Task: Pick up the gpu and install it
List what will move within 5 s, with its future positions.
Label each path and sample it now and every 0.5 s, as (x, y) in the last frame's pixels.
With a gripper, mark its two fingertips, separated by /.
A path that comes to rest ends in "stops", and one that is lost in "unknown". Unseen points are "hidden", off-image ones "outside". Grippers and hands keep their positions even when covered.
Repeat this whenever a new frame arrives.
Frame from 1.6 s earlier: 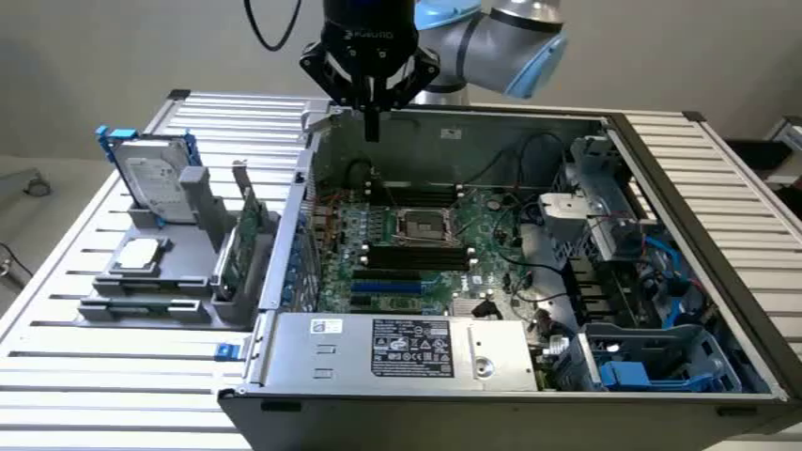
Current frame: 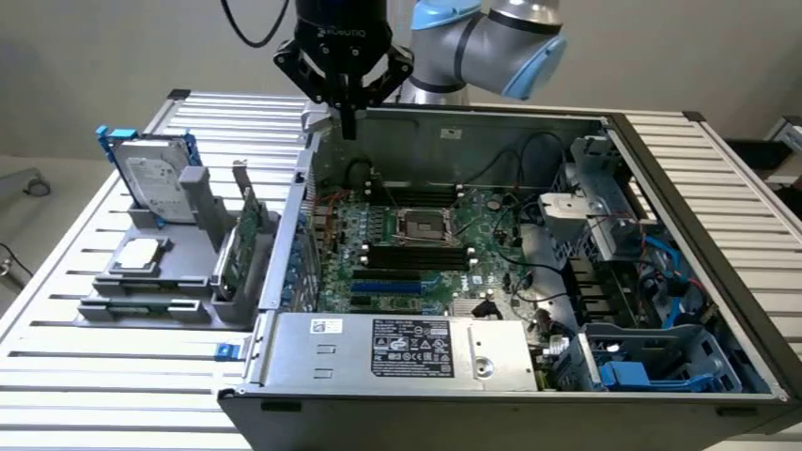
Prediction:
gripper: (350, 134)/(350, 134) (334, 131)/(333, 131) (313, 129)/(313, 129) (291, 132)/(291, 132) (270, 135)/(270, 135) (255, 139)/(255, 139) (249, 141)/(248, 141) (241, 144)/(240, 143) (233, 152)/(233, 152) (228, 159)/(228, 159) (228, 159)/(228, 159)

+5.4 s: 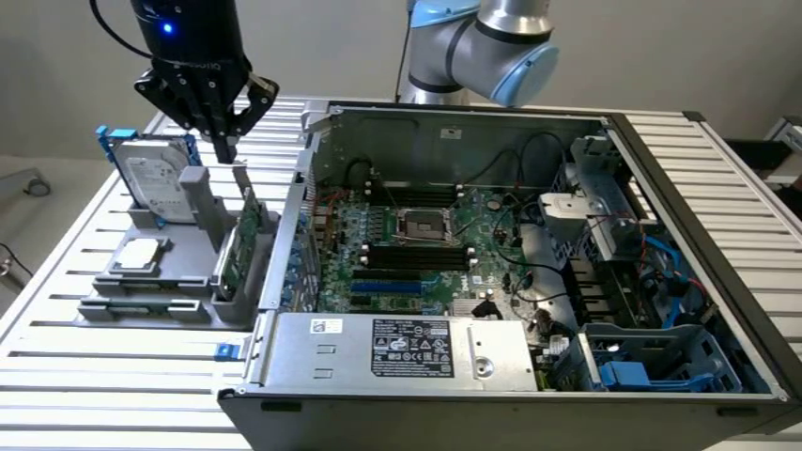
gripper: (228, 159)/(228, 159) (228, 159)/(228, 159) (231, 159)/(225, 159) (240, 160)/(216, 158) (232, 164)/(202, 162) (228, 171)/(198, 168) (227, 178)/(197, 176) (226, 185)/(197, 183) (225, 192)/(196, 191) (224, 199)/(195, 198) (224, 207)/(195, 206)

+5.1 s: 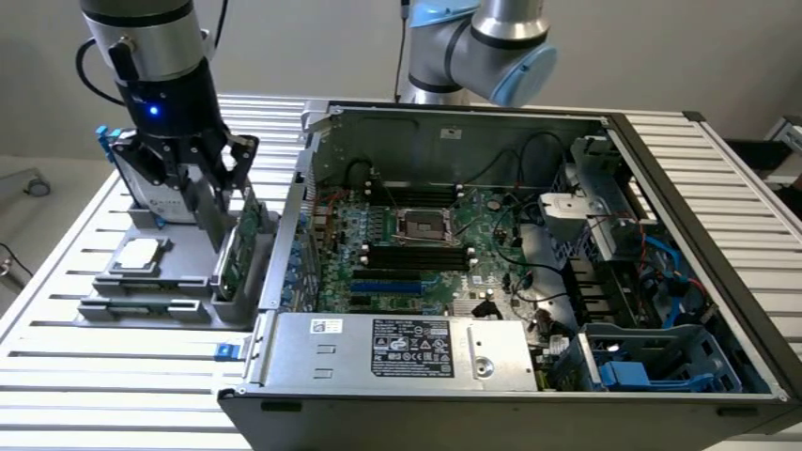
gripper: (224, 208)/(195, 207) (225, 217)/(196, 216) (230, 224)/(202, 223) (237, 229)/(208, 229) (239, 234)/(211, 234) (241, 237)/(214, 237) (241, 237)/(215, 237) (239, 239)/(213, 240) (244, 241)/(218, 243) stops

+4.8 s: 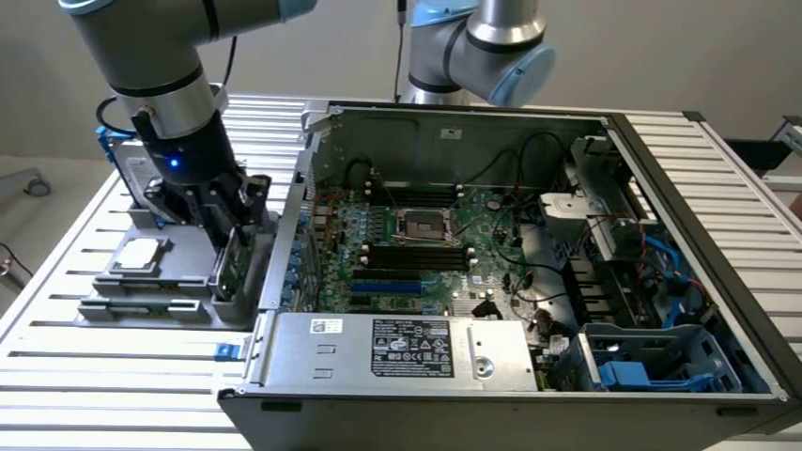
gripper: (246, 241)/(220, 242) (245, 242)/(219, 242) (246, 242)/(220, 243) (246, 240)/(221, 240) (245, 239)/(220, 240) (244, 240)/(220, 241) (241, 240)/(223, 241) (238, 241)/(226, 241) (238, 241)/(226, 241) (238, 240)/(226, 241) (235, 230)/(222, 230)

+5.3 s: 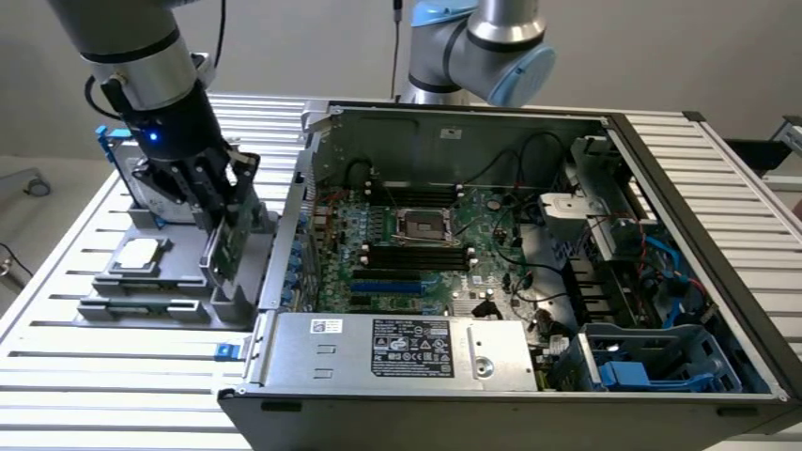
green graphics card: (231, 231) (224, 220) (218, 208) (213, 193) (212, 180) (219, 168) (226, 157) (234, 146) (244, 136) (268, 132) (292, 131)
gripper: (232, 222)/(219, 223) (228, 209)/(214, 210) (223, 195)/(209, 196) (218, 180)/(203, 180) (212, 164)/(197, 164) (214, 149)/(198, 149) (220, 133)/(203, 133) (230, 121)/(213, 121) (251, 116)/(234, 116) (274, 112)/(257, 112) (299, 111)/(281, 111)

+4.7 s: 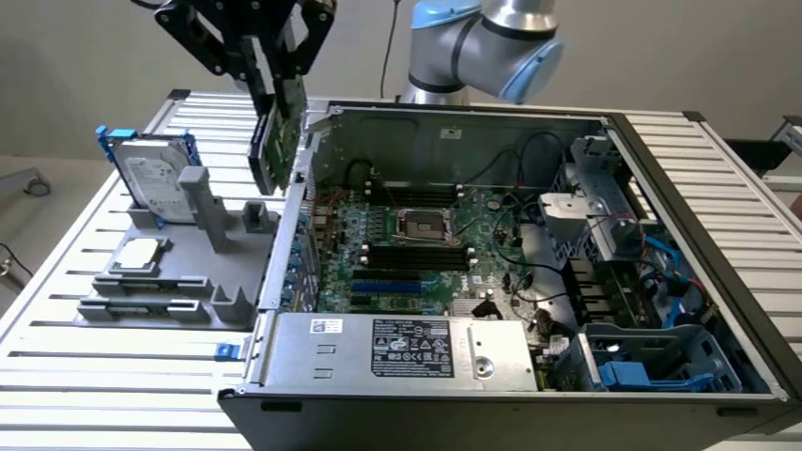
green graphics card: (277, 130) (301, 131) (325, 132) (349, 135) (373, 137) (398, 142) (423, 147) (445, 154) (454, 157) stops
gripper: (284, 111)/(266, 112) (308, 111)/(291, 111) (333, 112)/(315, 113) (357, 114)/(339, 114) (381, 116)/(364, 116) (406, 119)/(388, 119) (429, 127)/(412, 127) (451, 135)/(435, 135) (460, 138)/(444, 138) stops

